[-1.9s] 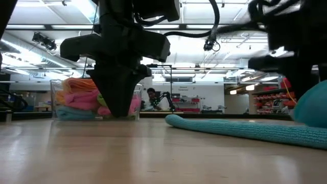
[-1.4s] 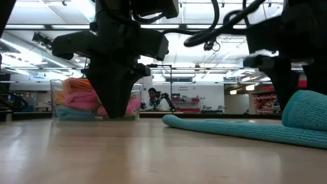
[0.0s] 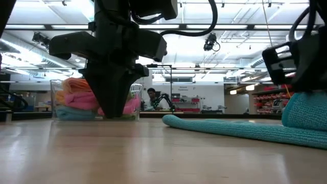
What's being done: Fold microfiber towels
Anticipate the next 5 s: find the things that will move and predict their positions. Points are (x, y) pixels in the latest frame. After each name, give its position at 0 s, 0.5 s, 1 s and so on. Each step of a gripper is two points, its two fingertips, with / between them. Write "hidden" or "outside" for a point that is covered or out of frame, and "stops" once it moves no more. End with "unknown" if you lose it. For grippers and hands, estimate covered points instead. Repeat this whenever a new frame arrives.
teal microfiber towel: (278, 126) (278, 128) (278, 129) (278, 128) (278, 128) (278, 128) (278, 128) (279, 127) (281, 127) (289, 130) (312, 133)
robot's right gripper: (309, 91)/(284, 91) (274, 109)/(259, 107) (278, 159)/(263, 154) (264, 96)/(253, 95) outside/(285, 76) outside outside outside outside outside outside

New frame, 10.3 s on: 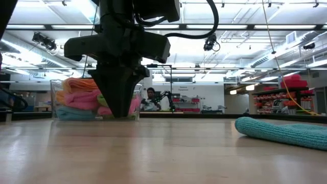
teal microfiber towel: (312, 133) (311, 133) (312, 133) (319, 134) hidden hidden hidden hidden hidden hidden hidden
robot's left gripper: (124, 116)/(118, 116) (124, 116)/(118, 116) (124, 116)/(118, 116) (123, 116)/(118, 116) (121, 116)/(114, 117) (119, 116)/(112, 117) (118, 116)/(111, 117) (118, 116)/(111, 117) (118, 116)/(111, 117) (118, 116)/(112, 117) (121, 116)/(115, 117)

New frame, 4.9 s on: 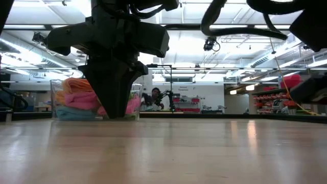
teal microfiber towel: hidden hidden hidden hidden hidden hidden hidden hidden (303, 87) (267, 54) (248, 27)
robot's left gripper: (121, 116)/(115, 117) (122, 116)/(115, 117) (122, 116)/(116, 117) (116, 116)/(109, 117) (115, 116)/(109, 117) (123, 116)/(117, 117) (124, 116)/(118, 116) (124, 116)/(118, 116) (161, 98)/(156, 102) (184, 105)/(180, 108) (209, 62)/(209, 63)
robot's right gripper: outside outside outside outside outside outside outside outside (313, 94)/(310, 95) (249, 46)/(248, 47) (237, 19)/(236, 19)

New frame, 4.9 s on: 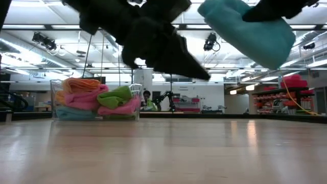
teal microfiber towel: (250, 31) (237, 14) (230, 8) (225, 7) (212, 13) (199, 19) (167, 29) (137, 48) (130, 64) (124, 75) (121, 74)
robot's left gripper: (207, 79)/(206, 80) (209, 18)/(213, 12) (208, 3)/outside outside outside outside (175, 19)/(175, 17) (147, 41)/(147, 41) (139, 59)/(139, 60) (131, 73)/(131, 75) (131, 75)/(130, 79)
robot's right gripper: (240, 24)/(240, 25) (224, 1)/(223, 1) outside outside outside outside/(219, 7) (232, 9)/(229, 20) (229, 18)/(227, 27) stops

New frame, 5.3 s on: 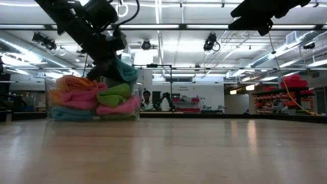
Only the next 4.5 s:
teal microfiber towel: (120, 74) (120, 75) (119, 78) (119, 78) (120, 81) (119, 84) (120, 86) stops
robot's left gripper: (128, 78)/(126, 81) (123, 82)/(121, 84) (122, 83)/(123, 84) (127, 70)/(130, 68) (125, 75)/(129, 72) (124, 82)/(127, 80) (121, 98)/(125, 98) (125, 70)/(127, 68) (130, 28)/(126, 20) (113, 31)/(110, 27)
robot's right gripper: (231, 17)/(228, 29) (231, 17)/(228, 29) (232, 13)/(229, 25) (232, 11)/(229, 24) (232, 11)/(229, 24) (232, 10)/(228, 23) (232, 11)/(228, 23) (232, 14)/(229, 25) (239, 10)/(234, 21) outside/(233, 6)

